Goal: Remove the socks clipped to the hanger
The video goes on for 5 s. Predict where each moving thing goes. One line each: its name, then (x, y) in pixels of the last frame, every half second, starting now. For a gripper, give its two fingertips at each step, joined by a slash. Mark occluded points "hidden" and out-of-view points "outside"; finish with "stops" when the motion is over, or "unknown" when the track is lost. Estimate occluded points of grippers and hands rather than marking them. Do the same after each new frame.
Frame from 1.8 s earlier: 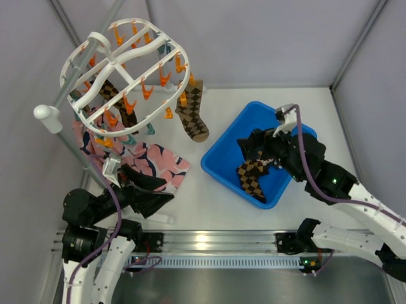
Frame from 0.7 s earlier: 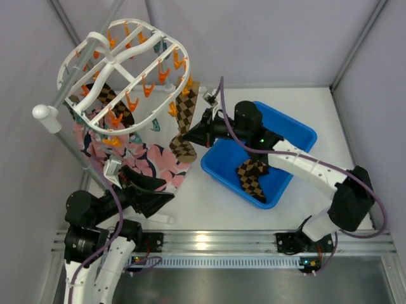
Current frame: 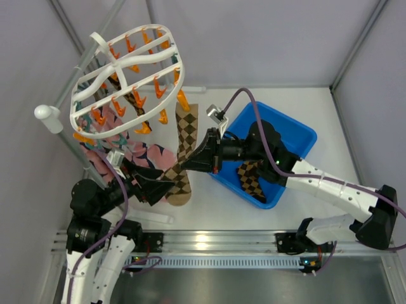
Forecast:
tan argyle sock: (181, 156) (173, 155) (170, 157) (168, 160) (167, 163) (166, 178) (164, 195) (164, 194) (163, 193) (209, 172) (234, 174)
tan argyle sock: (99, 96) (99, 96) (99, 96) (99, 96) (99, 96) (101, 98) (86, 102) (73, 123) (74, 119) (80, 105) (84, 104)
dark brown and gold argyle sock: (130, 103) (127, 104) (128, 103) (127, 103) (129, 103) (131, 105) (123, 102) (107, 106) (109, 108) (117, 105) (120, 105)
robot's left gripper: (163, 171)/(174, 181) (166, 177)/(174, 188) (170, 186)/(170, 186) (169, 190)/(169, 190) (168, 194)/(168, 194) (168, 195)/(168, 196) (168, 195)/(168, 195) (167, 185)/(168, 185) (168, 185)/(168, 185) (166, 181)/(172, 191) (166, 182)/(173, 191)
robot's right gripper: (180, 165)/(180, 165) (172, 172)/(172, 171) (166, 166)/(175, 154) (192, 114)/(207, 96) (176, 121)/(180, 101) (166, 105)/(166, 103) (176, 121)/(183, 107) (183, 202)/(185, 183) (167, 199)/(167, 196) (205, 168)/(205, 168) (234, 153)/(258, 147)

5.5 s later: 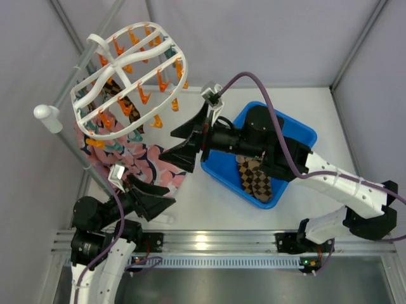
white clip hanger: (129, 81) (127, 78) (129, 57) (131, 62) (135, 61) (135, 63) (134, 62) (129, 63) (136, 60) (136, 54) (125, 63)
tan argyle sock: (89, 105) (83, 103) (81, 101) (84, 108) (89, 101) (92, 102) (90, 109) (85, 120) (99, 127) (121, 141) (155, 145)
dark brown and gold argyle sock: (123, 105) (120, 103) (115, 91) (120, 100) (122, 96) (127, 93) (125, 97) (121, 99) (111, 104) (133, 101) (131, 128)
pink shark-print shorts: (131, 156) (130, 156) (132, 156) (134, 159) (133, 160) (133, 160) (140, 164) (148, 166) (186, 168) (210, 146) (226, 122)
robot's left gripper: (169, 189)/(174, 198) (170, 196)/(175, 205) (168, 200)/(174, 209) (167, 201)/(173, 212) (105, 227)/(114, 268) (118, 210)/(127, 239) (124, 208)/(132, 236) (129, 201)/(138, 226) (131, 199)/(141, 222) (133, 200)/(142, 223) (137, 199)/(146, 221)
robot's right gripper: (159, 154)/(171, 133) (132, 131)/(140, 124) (177, 67)/(197, 65) (188, 124)/(204, 113) (157, 167)/(171, 156) (131, 170)/(145, 160) (142, 168)/(142, 168) (170, 171)/(171, 171) (220, 138)/(221, 137) (250, 105)/(251, 105) (264, 78)/(264, 78)

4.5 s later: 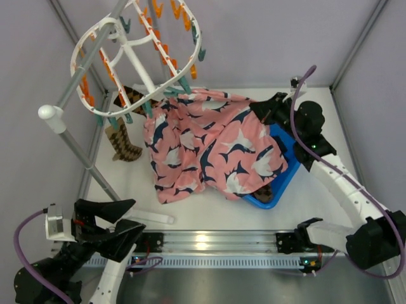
white clip hanger: (136, 54) (124, 64) (110, 65) (101, 65) (104, 64) (103, 64) (105, 67) (110, 76) (104, 85) (101, 87) (100, 85)
tan argyle sock: (122, 142) (158, 145) (166, 142) (159, 143) (160, 143) (156, 145) (169, 150) (179, 158) (182, 169) (181, 166) (177, 172)
dark brown and gold argyle sock: (134, 101) (131, 130) (134, 127) (128, 131) (140, 125) (130, 131) (140, 124) (146, 133) (137, 139) (140, 143) (136, 141)
pink shark-print shorts: (211, 145) (226, 121) (216, 115) (203, 123) (201, 125) (201, 125) (202, 125) (201, 125) (200, 127) stops
robot's left gripper: (133, 200)/(142, 223) (137, 199)/(147, 221) (138, 199)/(147, 221) (138, 200)/(147, 221) (137, 203)/(145, 226) (135, 206)/(143, 231) (151, 192)/(161, 204) (158, 186)/(168, 199) (160, 177)/(171, 193) (169, 173)/(176, 192) (175, 174)/(180, 190)
robot's right gripper: (251, 103)/(252, 103) (264, 75)/(265, 75) (242, 54)/(249, 57) (215, 88)/(236, 84) (161, 151)/(175, 133) (145, 139)/(151, 134) (158, 147)/(159, 147) (172, 153)/(172, 153) (176, 168)/(175, 167) (172, 171)/(172, 170) (167, 167)/(166, 166)

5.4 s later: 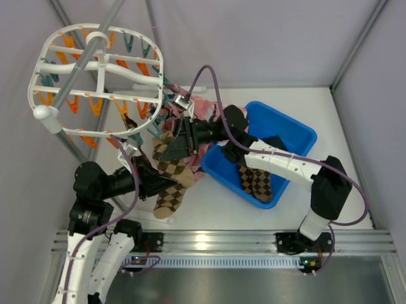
tan argyle sock: (170, 175) (162, 174) (160, 177) (159, 182) (159, 185) (159, 187) (161, 190) (160, 212) (162, 203) (163, 198) (163, 194)
robot's left gripper: (177, 181)/(177, 181) (175, 178)/(175, 178) (173, 180)/(173, 181) (170, 192)/(170, 192) (171, 200)/(171, 201) (172, 202)/(172, 202) (171, 203)/(171, 203) (171, 204)/(171, 204) (169, 197)/(169, 198) (166, 190)/(166, 190) (166, 190)/(166, 190)
robot's right gripper: (158, 159)/(156, 158) (163, 154)/(174, 147) (180, 165)/(194, 158) (168, 150)/(180, 137) (150, 155)/(160, 137) (139, 145)/(148, 126) (135, 141)/(141, 127) (135, 141)/(142, 131) (181, 166)/(192, 149) (171, 199)/(176, 183) (172, 187)/(172, 187)

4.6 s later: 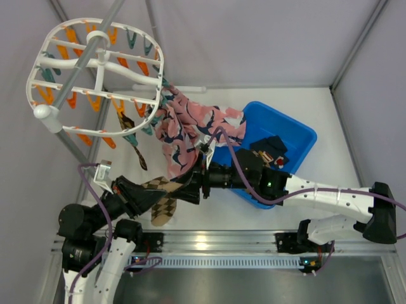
tan argyle sock: (163, 198) (163, 193) (162, 196) (179, 190) (224, 165) (246, 168) stops
dark brown and gold argyle sock: (132, 139) (134, 143) (132, 139) (134, 138) (135, 141) (133, 137) (133, 137) (133, 137) (133, 137) (139, 145) (151, 152)
robot's left gripper: (166, 190)/(166, 190) (166, 190)/(166, 190) (166, 191)/(166, 191) (166, 189)/(167, 193) (165, 185)/(169, 195) (165, 194)/(172, 197) (152, 204)/(165, 203) (125, 204)/(141, 207) (109, 206)/(126, 209) (109, 208)/(127, 211) (129, 206)/(146, 209)
robot's right gripper: (171, 194)/(175, 182) (171, 191)/(173, 182) (174, 191)/(177, 175) (170, 187)/(170, 186) (242, 139)/(267, 137) (179, 159)/(198, 143) (135, 162)/(154, 141) (142, 161)/(159, 144) (130, 161)/(146, 146) (134, 150)/(135, 149) (143, 164)/(143, 163)

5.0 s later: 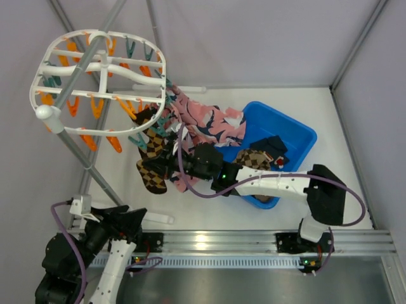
white clip hanger: (98, 82) (99, 83) (99, 84) (98, 85) (98, 87) (96, 86) (96, 84) (96, 84) (93, 83) (89, 80) (97, 87)
dark brown and gold argyle sock: (151, 152) (154, 159) (151, 161) (146, 162) (147, 164) (142, 166) (137, 169) (135, 170) (132, 175) (130, 178) (133, 179)
robot's left gripper: (128, 206)/(145, 209) (144, 201)/(158, 212) (150, 200)/(162, 215) (150, 199)/(162, 213) (135, 196)/(151, 211) (160, 196)/(168, 206) (162, 193)/(162, 193) (162, 195)/(162, 195) (159, 203)/(159, 203) (158, 206)/(158, 207) (159, 207)/(159, 207)
robot's right gripper: (142, 163)/(143, 162) (150, 176)/(150, 176) (146, 184)/(146, 183) (141, 189)/(141, 189) (148, 188)/(148, 188) (138, 191)/(138, 191) (151, 181)/(168, 168) (136, 127)/(158, 107) (114, 124)/(134, 110) (119, 120)/(137, 110) (165, 134)/(183, 120)

